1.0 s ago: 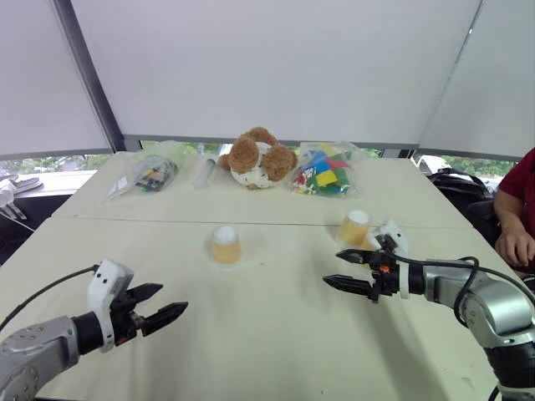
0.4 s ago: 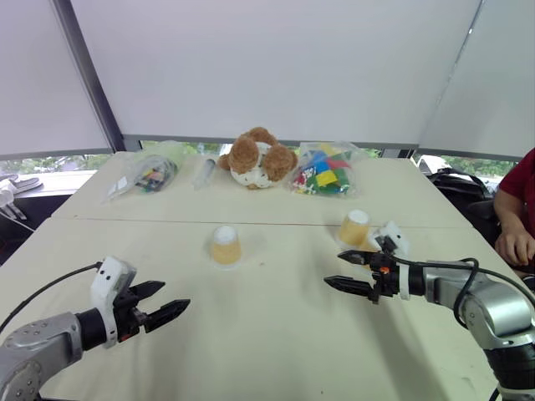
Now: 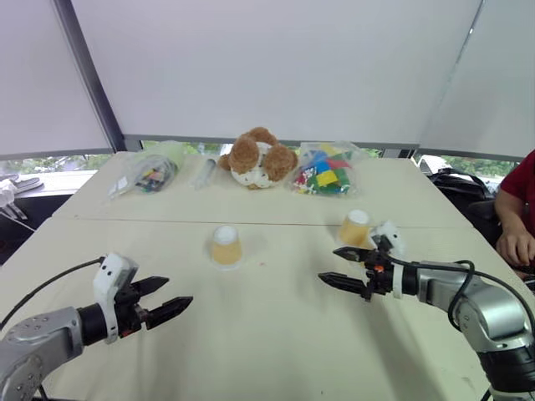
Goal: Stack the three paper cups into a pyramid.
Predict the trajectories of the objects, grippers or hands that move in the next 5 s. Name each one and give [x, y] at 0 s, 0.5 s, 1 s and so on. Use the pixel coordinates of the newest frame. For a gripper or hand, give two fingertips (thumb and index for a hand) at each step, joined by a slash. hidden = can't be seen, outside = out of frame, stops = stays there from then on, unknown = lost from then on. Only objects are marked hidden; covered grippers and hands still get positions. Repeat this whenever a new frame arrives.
yellow and white paper cup: [374, 254] [377, 255] [374, 254] [374, 254] [343, 265] [291, 285] [292, 278] [294, 270] [290, 271] stops
left gripper: [170, 279]/[193, 297] [219, 261]/[230, 292] [222, 269]/[232, 302] [219, 269]/[231, 302] [213, 273]/[227, 305] [205, 279]/[220, 311] [205, 275]/[221, 307] [206, 271]/[222, 302] [218, 255]/[234, 287] [223, 255]/[239, 287] [218, 263]/[233, 295]
right gripper: [333, 251]/[318, 275] [402, 228]/[374, 243] [396, 236]/[368, 245] [393, 239]/[369, 245] [357, 247]/[337, 257] [299, 261]/[285, 281] [302, 250]/[287, 273] [304, 239]/[289, 265] [350, 213]/[326, 225] [362, 209]/[337, 218] [367, 209]/[343, 219]
human hand: [532, 257]/[527, 265] [533, 260]/[531, 268] [532, 257]/[526, 265] [533, 259]/[527, 266] [533, 259]/[527, 267] [533, 259]/[527, 267] [532, 262]/[525, 269] [530, 264]/[522, 272] [522, 263]/[513, 269] [445, 192]/[438, 193] [502, 142]/[504, 147]

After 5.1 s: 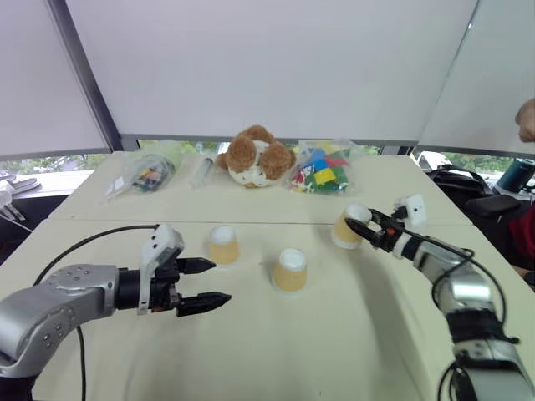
yellow and white paper cup: [351, 226] [336, 259] [321, 278] [320, 271] [323, 271] [323, 271] [328, 272] stops
yellow and white paper cup: [224, 247] [224, 247] [224, 247] [224, 247] [225, 247] [227, 246] [232, 246] [231, 246] [266, 243] [307, 240] [316, 241]
left gripper: [217, 265]/[232, 297] [216, 264]/[229, 296] [217, 265]/[230, 297] [214, 267]/[228, 298] [197, 259]/[214, 284] [184, 229]/[202, 251] [220, 223]/[236, 246] [232, 223]/[242, 239] [271, 219]/[279, 237] [318, 214]/[322, 235] [329, 211]/[333, 237]
right gripper: [368, 209]/[344, 219] [348, 238]/[328, 254] [331, 255]/[313, 274] [330, 249]/[311, 269] [336, 240]/[316, 266] [349, 220]/[331, 249] [324, 252]/[312, 287] [327, 253]/[314, 288] [350, 257]/[333, 289] [378, 264]/[356, 292] [384, 266]/[360, 291]
human hand: [521, 134]/[525, 140] [487, 126]/[488, 128] [461, 117]/[458, 117] [455, 123]/[452, 123] [454, 130]/[452, 131] [457, 142]/[454, 143] [462, 148]/[460, 150] [480, 175]/[481, 179] [509, 218]/[507, 221] [528, 246]/[521, 248] [532, 253]/[525, 255]

